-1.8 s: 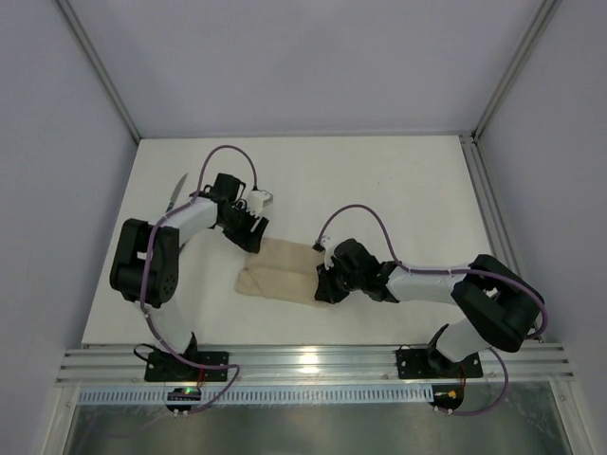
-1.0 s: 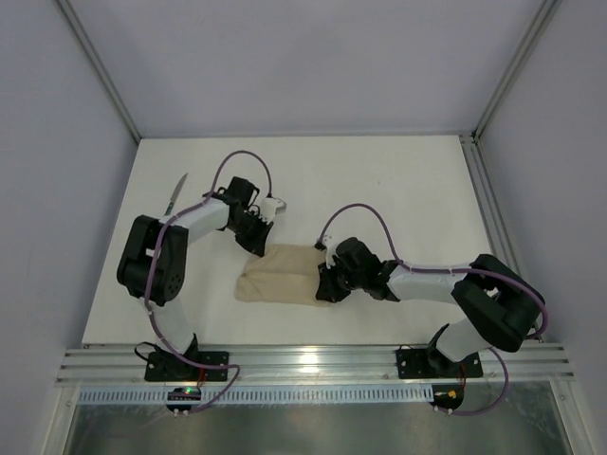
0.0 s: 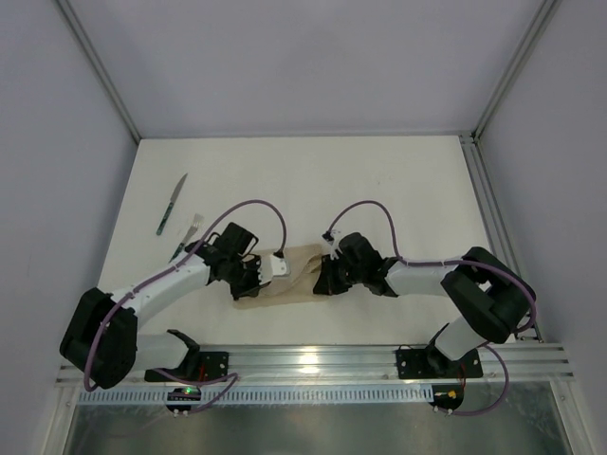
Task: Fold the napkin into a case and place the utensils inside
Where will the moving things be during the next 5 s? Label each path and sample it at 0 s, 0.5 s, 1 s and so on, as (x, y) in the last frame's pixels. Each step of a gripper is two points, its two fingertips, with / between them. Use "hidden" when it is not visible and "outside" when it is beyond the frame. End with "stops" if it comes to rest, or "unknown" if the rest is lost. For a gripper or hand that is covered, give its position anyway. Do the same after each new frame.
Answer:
beige cloth napkin: (281, 277) (281, 279) (281, 279) (280, 279) (280, 279) (280, 279) (279, 279) (279, 278) (280, 286) (281, 289) (282, 291)
robot's left gripper: (256, 295)/(256, 295) (250, 302)/(250, 302) (251, 302)/(251, 302) (250, 302)/(250, 302) (245, 259)/(251, 273) (235, 256)/(246, 265) (246, 260)/(246, 260) (248, 258)/(248, 258) (242, 291)/(242, 291) (244, 308)/(244, 308) (245, 309)/(245, 309)
robot's right gripper: (315, 290)/(315, 290) (318, 290)/(320, 289) (324, 272)/(330, 268) (307, 282)/(308, 282) (307, 284)/(307, 284) (306, 284)/(306, 283) (306, 283)/(306, 283) (306, 283)/(306, 283) (305, 283)/(305, 283) (305, 283)/(307, 282) (301, 247)/(315, 240)

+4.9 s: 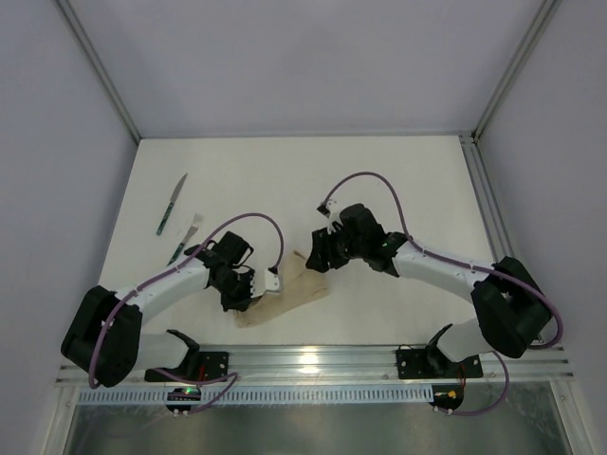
beige cloth napkin: (282, 291) (282, 291) (282, 293) (282, 299) (281, 303) (281, 303) (281, 303) (281, 303) (282, 302) (285, 296) (294, 284)
robot's left gripper: (245, 309)/(245, 309) (245, 309)/(245, 309) (245, 309)/(245, 309) (245, 309)/(245, 309) (245, 308)/(245, 308) (245, 299)/(246, 308) (255, 279)/(255, 294) (258, 289)/(251, 319) (259, 303)/(255, 316) (261, 299)/(258, 312) (268, 288)/(268, 296)
robot's right gripper: (307, 265)/(319, 259) (287, 247)/(300, 241) (296, 256)/(296, 256) (308, 274)/(308, 274) (323, 292)/(323, 292) (323, 291)/(323, 291) (321, 290)/(321, 290) (320, 290)/(320, 290) (320, 289)/(320, 289) (323, 284)/(323, 284) (329, 269)/(339, 263)

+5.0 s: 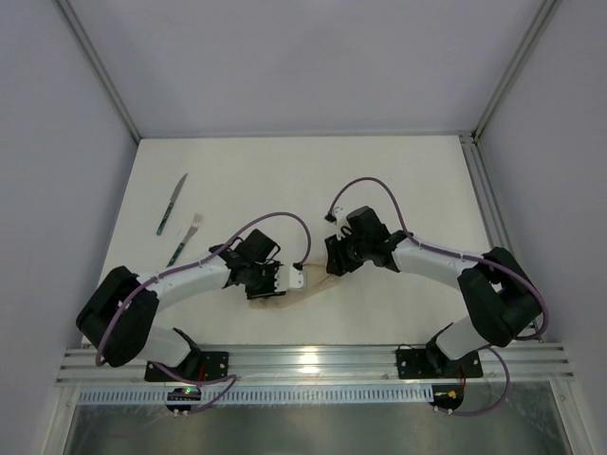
beige cloth napkin: (294, 284) (294, 283) (293, 277) stops
robot's left gripper: (268, 288)/(268, 296) (269, 285)/(269, 296) (267, 282)/(268, 295) (270, 276)/(271, 289) (269, 276)/(271, 289) (268, 275)/(271, 292) (264, 276)/(266, 294) (273, 284)/(269, 310) (274, 297)/(271, 311) (274, 302)/(274, 302) (273, 299)/(273, 301)
robot's right gripper: (327, 270)/(336, 265) (328, 275)/(340, 271) (325, 263)/(325, 263) (331, 240)/(338, 238) (313, 233)/(323, 230) (321, 244)/(321, 244) (327, 252)/(327, 252) stops

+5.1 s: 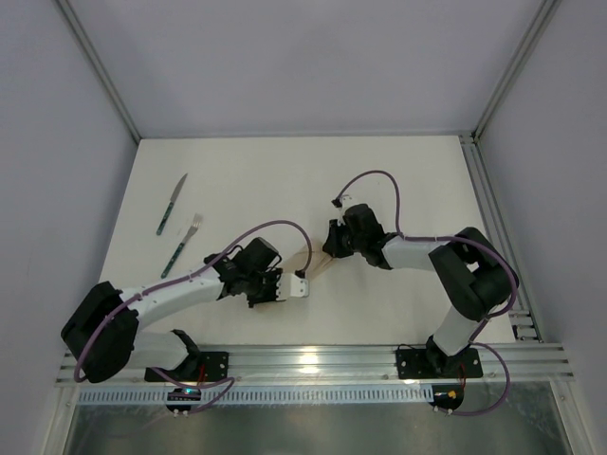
beige cloth napkin: (293, 272) (295, 272) (294, 273) (294, 273) (294, 272) (294, 272) (294, 272) (294, 272) (295, 270) (295, 259) (296, 249)
robot's left gripper: (273, 299)/(273, 299) (272, 292)/(272, 292) (270, 294)/(270, 294) (271, 298)/(271, 298) (271, 295)/(271, 295) (271, 297)/(271, 297) (267, 299)/(267, 299) (270, 297)/(270, 297) (271, 298)/(271, 298) (271, 289)/(271, 289) (276, 273)/(276, 273)
robot's right gripper: (324, 249)/(326, 248) (326, 248)/(336, 244) (331, 261)/(345, 243) (324, 254)/(335, 235) (308, 300)/(312, 278) (288, 302)/(290, 278) (284, 294)/(288, 271) (297, 301)/(302, 278) (294, 296)/(298, 275) (298, 271)/(299, 267) (303, 262)/(310, 246)

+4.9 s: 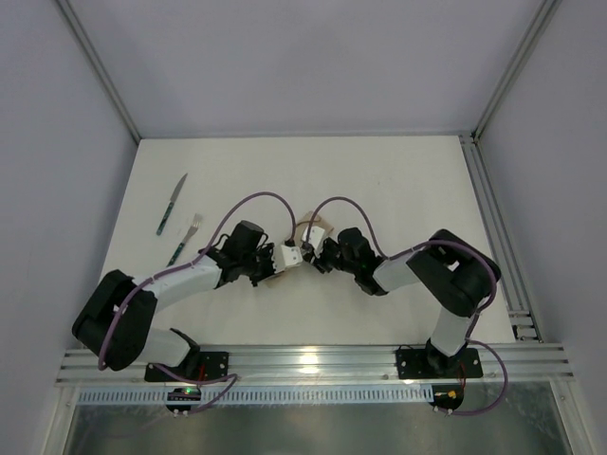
robot's right gripper: (303, 257)/(308, 246) (298, 256)/(308, 249) (286, 268)/(294, 273) (287, 265)/(293, 273) (283, 261)/(289, 270) (282, 259)/(288, 267) (282, 258)/(288, 266) (278, 259)/(283, 269) (280, 260)/(285, 270) (278, 255)/(283, 264) (281, 259)/(282, 260)

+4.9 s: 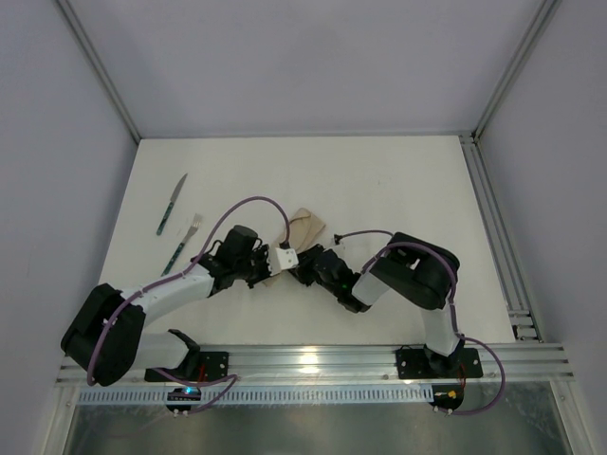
beige cloth napkin: (290, 246) (289, 246) (288, 245) (287, 244) (286, 244) (286, 243) (286, 242) (285, 240) (281, 239) (277, 236) (277, 236)
robot's left gripper: (272, 272)/(272, 272) (277, 272)/(278, 286) (266, 255)/(272, 272) (268, 248)/(275, 266) (270, 252)/(273, 259) (270, 252)/(270, 253) stops
robot's right gripper: (281, 259)/(282, 261) (282, 258)/(282, 259) (279, 256)/(279, 256) (278, 254)/(278, 255) (277, 253)/(277, 253) (281, 255)/(285, 260) (273, 259)/(273, 259) (269, 253)/(269, 253) (268, 249)/(268, 249) (273, 245)/(274, 246) (276, 249)/(281, 255)

